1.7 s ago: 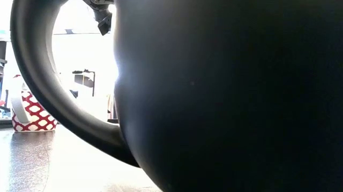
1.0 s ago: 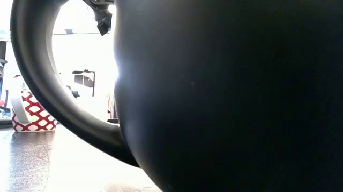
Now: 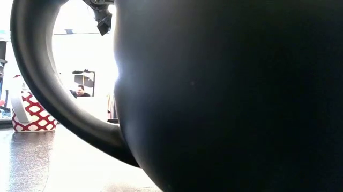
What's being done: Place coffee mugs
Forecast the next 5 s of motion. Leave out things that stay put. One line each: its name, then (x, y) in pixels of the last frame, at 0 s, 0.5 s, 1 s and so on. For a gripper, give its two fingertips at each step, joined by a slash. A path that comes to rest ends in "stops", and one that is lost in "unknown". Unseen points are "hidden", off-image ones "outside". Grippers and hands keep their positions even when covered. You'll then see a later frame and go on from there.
black robot gripper: (137, 37)/(139, 39) (137, 37)/(139, 39) (136, 37)/(138, 39) (130, 35)/(132, 39) (115, 61)/(115, 63) (99, 93)/(95, 93) (97, 105)/(95, 102) (101, 107)/(100, 106) (127, 67)/(126, 67) (147, 35)/(147, 36) outside

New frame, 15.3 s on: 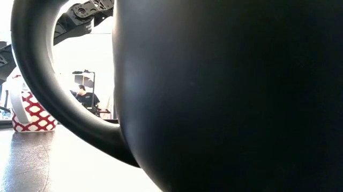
red and white patterned mug: (34, 104) (34, 104) (34, 104) (34, 104) (34, 104) (34, 104) (41, 103) (47, 102) (71, 95) hidden hidden
black robot gripper: outside outside outside outside outside (121, 38)/(107, 45) (98, 56)/(88, 60) (75, 74)/(69, 76) (78, 79)/(75, 78) (133, 57)/(131, 56) outside

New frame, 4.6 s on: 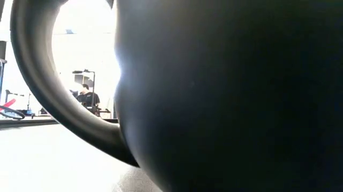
black robot gripper: (147, 51)/(146, 51) outside outside outside outside (150, 69)/(146, 72) (140, 74)/(136, 76) (126, 74)/(123, 75) (121, 76)/(118, 77) (121, 76)/(118, 77) (118, 79)/(114, 79)

